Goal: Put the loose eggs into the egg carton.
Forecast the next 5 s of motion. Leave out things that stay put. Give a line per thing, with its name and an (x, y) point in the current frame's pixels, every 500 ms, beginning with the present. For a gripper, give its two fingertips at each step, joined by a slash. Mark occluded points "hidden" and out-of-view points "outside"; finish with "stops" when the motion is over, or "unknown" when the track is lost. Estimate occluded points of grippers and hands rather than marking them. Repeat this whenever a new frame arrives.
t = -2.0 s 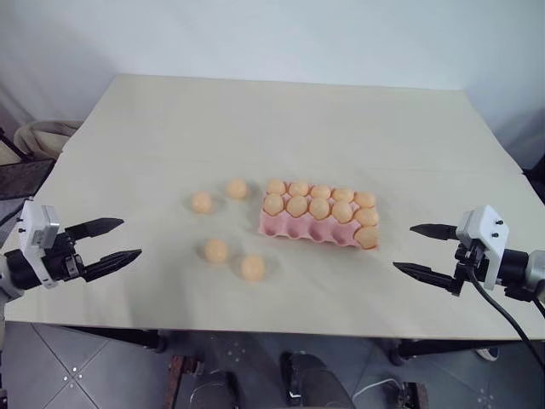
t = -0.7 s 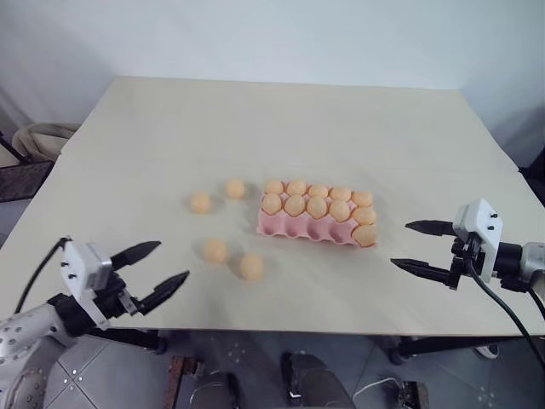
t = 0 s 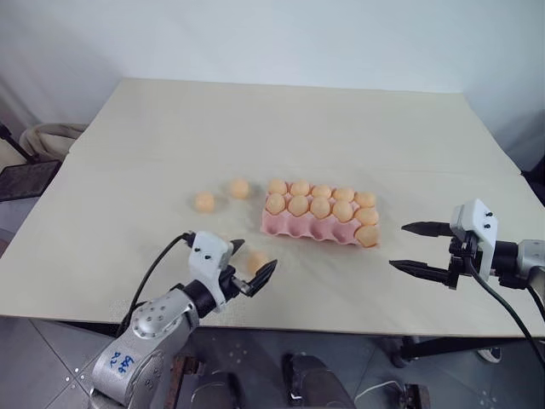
tan egg: (257, 264) (265, 268) (265, 267) (274, 263) (308, 213) (344, 216) (357, 220) (357, 224) (357, 230) stops
tan egg: (221, 248) (222, 248) (223, 248) (224, 246) (226, 247) (227, 248) stops
tan egg: (204, 202) (206, 202) (206, 202) (208, 201) (215, 201) (215, 201) (215, 202) (219, 201) (218, 201) (218, 201) hidden
tan egg: (239, 188) (241, 188) (241, 188) (242, 188) (249, 188) stops
left gripper: (245, 240)/(278, 260) (250, 254)/(281, 272) (259, 256)/(289, 275) (270, 251)/(291, 265) (303, 203)/(327, 216) (341, 206)/(361, 223) (355, 209)/(373, 228) (356, 212)/(374, 233) (361, 213)/(378, 244) (354, 200)/(373, 232) (297, 174)/(322, 201)
right gripper: (401, 228)/(388, 262) (409, 233)/(394, 268) (414, 233)/(399, 268) (415, 235)/(399, 269) (417, 233)/(400, 268) (425, 233)/(404, 268) (435, 237)/(410, 271) (451, 240)/(419, 273) (449, 254)/(415, 283) (433, 261)/(401, 290) (409, 260)/(385, 293)

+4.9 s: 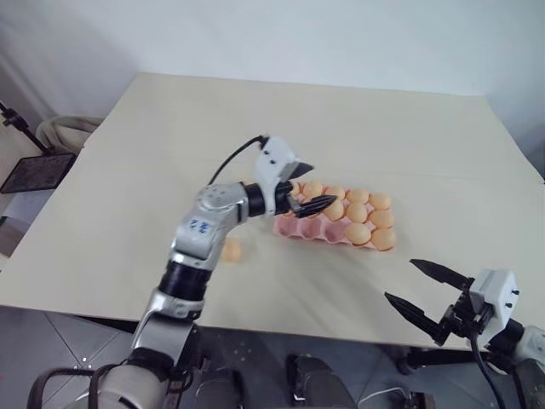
tan egg: (230, 250) (230, 250) (230, 248) (232, 249) (253, 236) (279, 219) (321, 214) (334, 226) stops
left gripper: (314, 167)/(338, 197) (230, 200)/(260, 216) (227, 231)/(258, 245) (228, 237)/(259, 248) (248, 225)/(276, 236) (273, 209)/(298, 221) (315, 205)/(338, 222) (338, 206)/(359, 229) (323, 193)/(347, 218) (286, 172)/(313, 193) (232, 157)/(262, 172)
right gripper: (410, 261)/(384, 293) (405, 257)/(387, 291) (404, 250)/(387, 285) (399, 252)/(382, 285) (401, 250)/(383, 283) (404, 248)/(386, 280) (410, 252)/(387, 283) (413, 251)/(388, 280) (408, 232)/(381, 264) (380, 224)/(357, 262) (366, 229)/(360, 272)

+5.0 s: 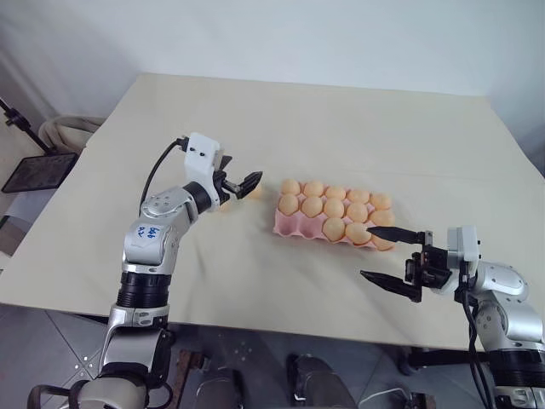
tan egg: (218, 201) (218, 201) (219, 201) (219, 199) (219, 200) (234, 194) (266, 192) (306, 211) (307, 219) (306, 223) (307, 224)
left gripper: (232, 157)/(262, 172) (199, 162)/(233, 172) (197, 183)/(230, 193) (199, 191)/(231, 201) (212, 191)/(241, 199) (230, 185)/(254, 193) (263, 181)/(283, 193) (307, 198)/(323, 217) (308, 207)/(322, 227) (308, 204)/(324, 228) (276, 159)/(301, 181)
right gripper: (366, 229)/(360, 272) (372, 233)/(371, 275) (377, 230)/(375, 270) (380, 228)/(378, 267) (385, 230)/(381, 270) (387, 230)/(382, 270) (390, 231)/(384, 272) (397, 240)/(389, 282) (407, 238)/(393, 276) (412, 235)/(395, 271) (412, 236)/(396, 271)

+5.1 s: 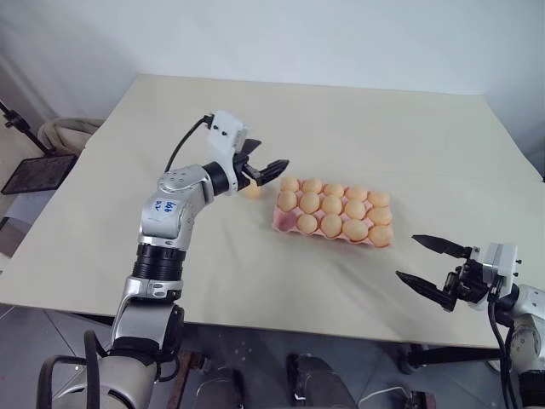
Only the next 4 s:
tan egg: (250, 188) (250, 188) (248, 188) (253, 187) (249, 187) (250, 184) (254, 186) (266, 201) (278, 216)
left gripper: (261, 141)/(290, 161) (212, 144)/(244, 156) (195, 196)/(226, 209) (212, 163)/(240, 179) (239, 171)/(263, 185) (245, 176)/(267, 188) (250, 177)/(270, 191) (266, 184)/(284, 202) (283, 190)/(299, 214)
right gripper: (411, 237)/(396, 272) (409, 235)/(393, 270) (407, 232)/(391, 267) (401, 228)/(386, 263) (406, 237)/(389, 270) (407, 237)/(390, 271) (409, 235)/(390, 269) (409, 233)/(389, 267) (409, 231)/(388, 264)

